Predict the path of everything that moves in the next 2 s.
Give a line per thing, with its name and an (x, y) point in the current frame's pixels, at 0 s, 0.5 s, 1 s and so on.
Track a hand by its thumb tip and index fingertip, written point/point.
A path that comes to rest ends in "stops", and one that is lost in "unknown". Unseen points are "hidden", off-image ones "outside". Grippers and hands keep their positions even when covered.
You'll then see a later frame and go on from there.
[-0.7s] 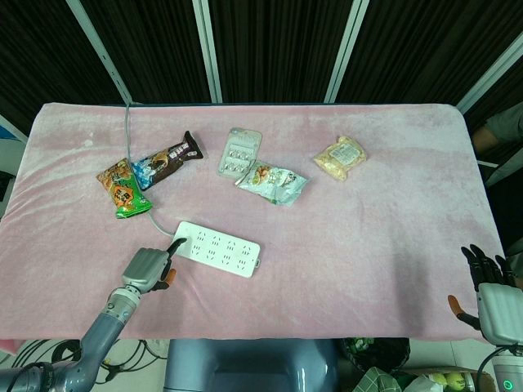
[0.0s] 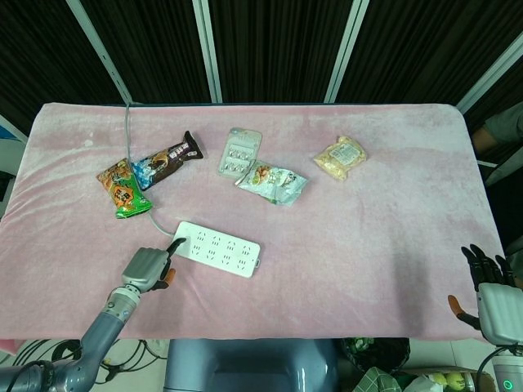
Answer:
left robot hand: (173, 270)/(185, 239) (175, 270)/(187, 240) (176, 270)/(188, 240) (169, 267)/(180, 232) (158, 261)/(164, 217)

